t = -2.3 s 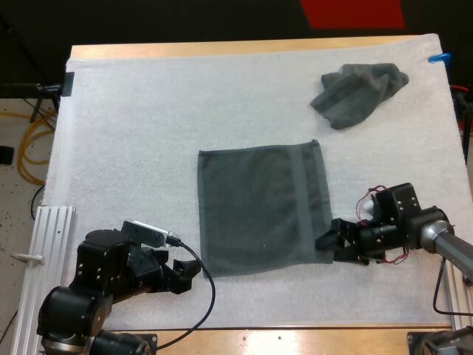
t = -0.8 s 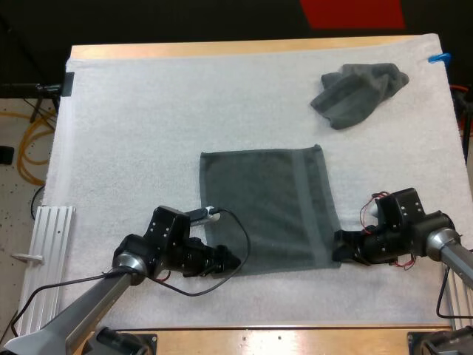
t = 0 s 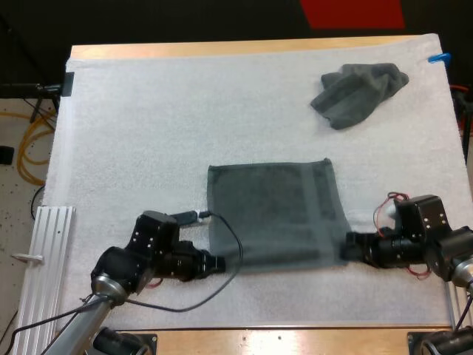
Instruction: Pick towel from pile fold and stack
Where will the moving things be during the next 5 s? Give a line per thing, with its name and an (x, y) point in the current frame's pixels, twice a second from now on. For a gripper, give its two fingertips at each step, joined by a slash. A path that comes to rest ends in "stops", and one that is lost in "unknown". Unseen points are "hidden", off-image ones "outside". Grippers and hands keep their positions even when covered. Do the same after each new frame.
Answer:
dark grey striped towel: (275, 217) (272, 194) (273, 190) (273, 189) (274, 189) stops
robot's left gripper: (225, 262)/(225, 262) (218, 207)/(218, 207) (224, 183)/(224, 183) (218, 190)/(219, 189) (211, 172)/(223, 166) (204, 143)/(217, 142) (175, 169)/(197, 174) (170, 193)/(197, 197) stops
robot's right gripper: (347, 251)/(347, 252) (332, 207)/(332, 207) (338, 195)/(339, 195) (338, 195)/(338, 195) (315, 159)/(332, 166) (304, 120)/(322, 121) (307, 160)/(308, 159) (285, 177)/(285, 177) (257, 194)/(257, 193) (243, 166)/(243, 166) (251, 133)/(282, 119)

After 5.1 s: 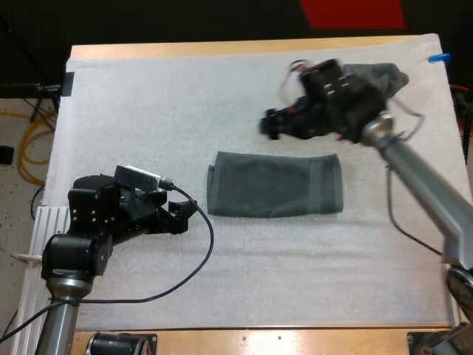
dark grey striped towel: (275, 186) (275, 186) (275, 186) (289, 184) (306, 183) (319, 182) (307, 184) (303, 185) stops
robot's left gripper: (170, 195)/(197, 199) (172, 197)/(198, 198) (172, 198)/(198, 198) (173, 198)/(198, 199) (176, 199)/(201, 200) (177, 199)/(201, 200) (178, 200)/(202, 201) (178, 200)/(202, 201) (179, 199)/(202, 201) (184, 188)/(206, 191) (238, 183)/(264, 180)
robot's right gripper: (270, 128)/(303, 115) (338, 140)/(374, 131) (326, 177)/(356, 176) (302, 186)/(324, 188) (355, 180)/(357, 179) (344, 178)/(346, 178) (305, 188)/(311, 187) (270, 183)/(297, 175) (251, 204)/(277, 195) (292, 173)/(324, 152) (357, 194)/(397, 172)

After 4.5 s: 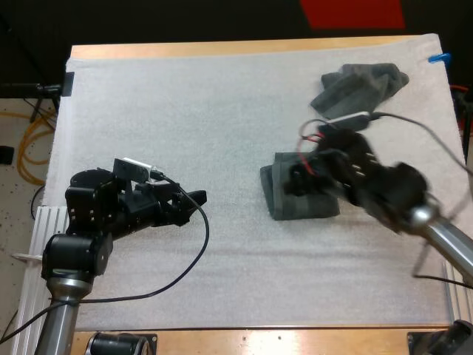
dark grey striped towel: (302, 185) (302, 185) (302, 185) (302, 185) (271, 182) (234, 179) (191, 177) (152, 178) (128, 179) (120, 179) (130, 177)
robot's left gripper: (184, 188)/(206, 191) (238, 183)/(264, 180) (265, 191)/(289, 182) (272, 198)/(297, 188) (294, 200)/(311, 193) (256, 189)/(257, 189) (146, 172)/(147, 172) (102, 162)/(103, 162) (67, 164)/(68, 164) (77, 157)/(78, 157) (115, 154)/(115, 154)
robot's right gripper: (292, 173)/(324, 152) (357, 194)/(397, 172) (376, 208)/(418, 190) (376, 208)/(418, 190) (376, 208)/(418, 190) (363, 205)/(403, 187) (333, 201)/(370, 183) (330, 196)/(366, 178) stops

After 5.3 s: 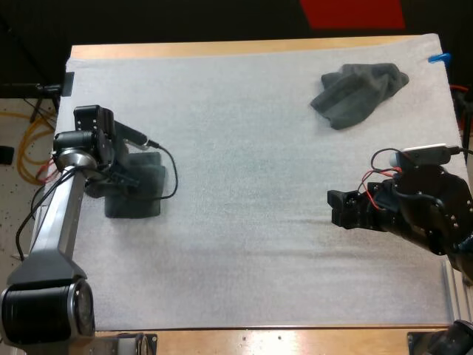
dark grey striped towel: (129, 177) (131, 179) (133, 180) (136, 180) (139, 180) stops
robot's left gripper: (102, 163)/(103, 163) (131, 168)/(131, 168) (124, 164)/(148, 167) (130, 144)/(154, 146) (121, 184)/(144, 181) (112, 180)/(136, 178) (108, 169)/(141, 167) (111, 179)/(147, 183) (102, 186)/(142, 193) (59, 255)/(108, 260) (64, 310)/(110, 313)
robot's right gripper: (330, 197)/(367, 179) (330, 197)/(367, 179) (330, 197)/(367, 179) (330, 197)/(367, 179) (330, 197)/(367, 179) (330, 197)/(367, 179) (331, 197)/(367, 177) (399, 159)/(441, 146) (466, 172)/outside outside outside

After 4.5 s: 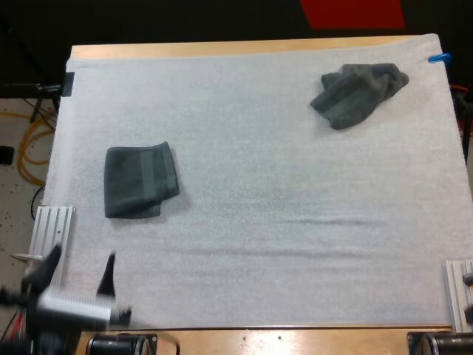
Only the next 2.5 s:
robot's left gripper: (59, 255)/(108, 260) (64, 310)/(110, 313) (101, 258)/(140, 264) (104, 250)/(143, 256) stops
robot's right gripper: outside outside (448, 255)/outside (437, 253)/outside stops

